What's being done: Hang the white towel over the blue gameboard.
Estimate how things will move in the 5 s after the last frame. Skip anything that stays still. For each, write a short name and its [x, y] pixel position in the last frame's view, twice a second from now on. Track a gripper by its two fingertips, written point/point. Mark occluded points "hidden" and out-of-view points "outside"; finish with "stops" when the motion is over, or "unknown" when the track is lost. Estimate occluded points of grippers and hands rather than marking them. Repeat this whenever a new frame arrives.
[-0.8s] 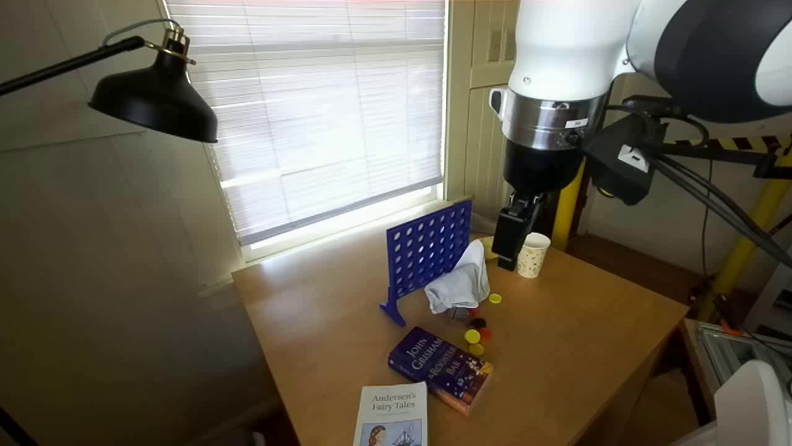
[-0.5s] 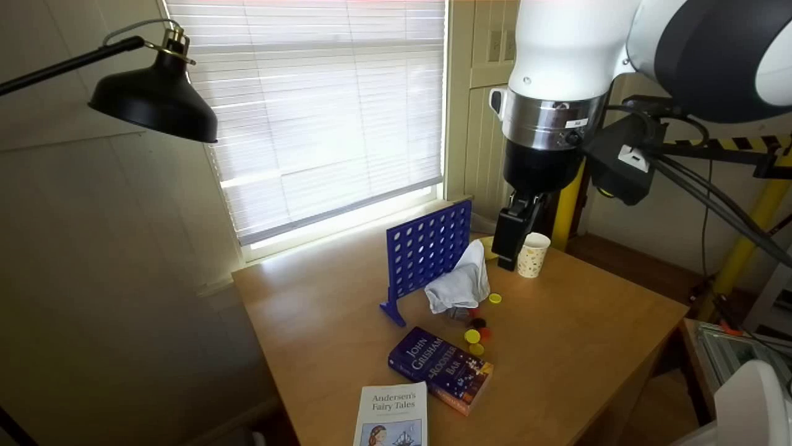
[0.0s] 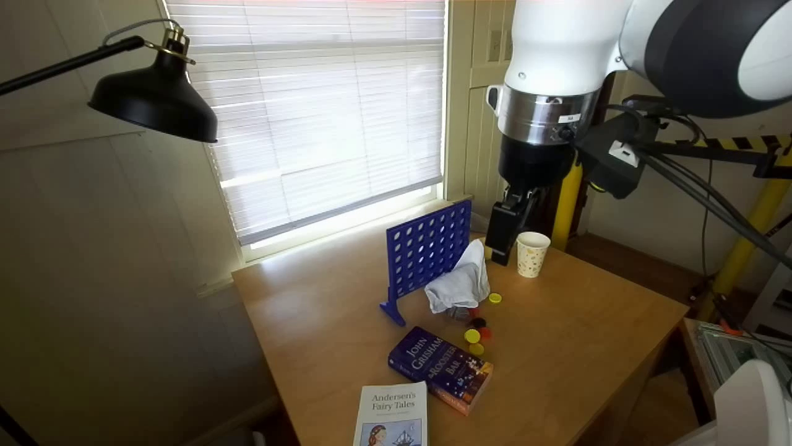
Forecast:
gripper: [526, 225]/[502, 260] [496, 210]/[465, 225] [476, 227]/[447, 236] [473, 231]/[445, 240] [486, 223]/[458, 230] [498, 227]/[474, 231] [504, 240]/[482, 246] [492, 246]/[474, 251] [483, 247]/[468, 253] [479, 251]/[471, 255] [482, 243]/[481, 244]

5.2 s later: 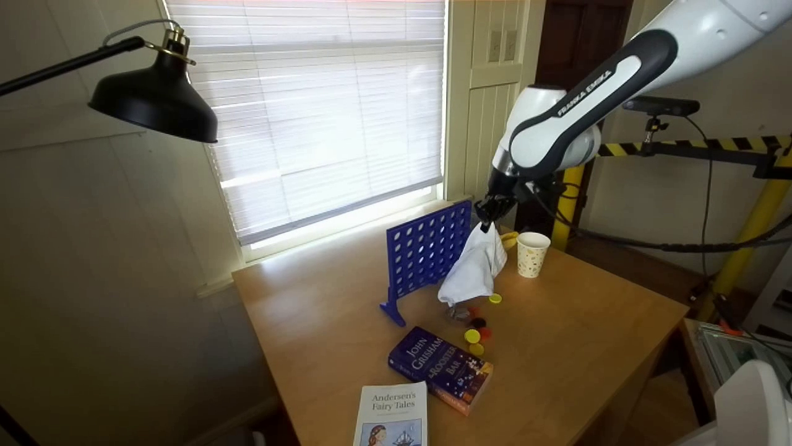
white towel: [475, 268] [487, 246] [444, 209] [407, 201] [409, 209] [413, 225] [412, 235] [412, 240] [411, 244] stops
gripper: [488, 231]/[486, 232] [492, 188]/[490, 188] [453, 122]/[451, 121] [408, 115]/[406, 114] [399, 120]/[397, 118] [414, 149]/[412, 147] [422, 173]/[420, 172] [424, 185]/[422, 184] [425, 195]/[420, 192] [426, 164]/[403, 150] [503, 119]/[460, 111]

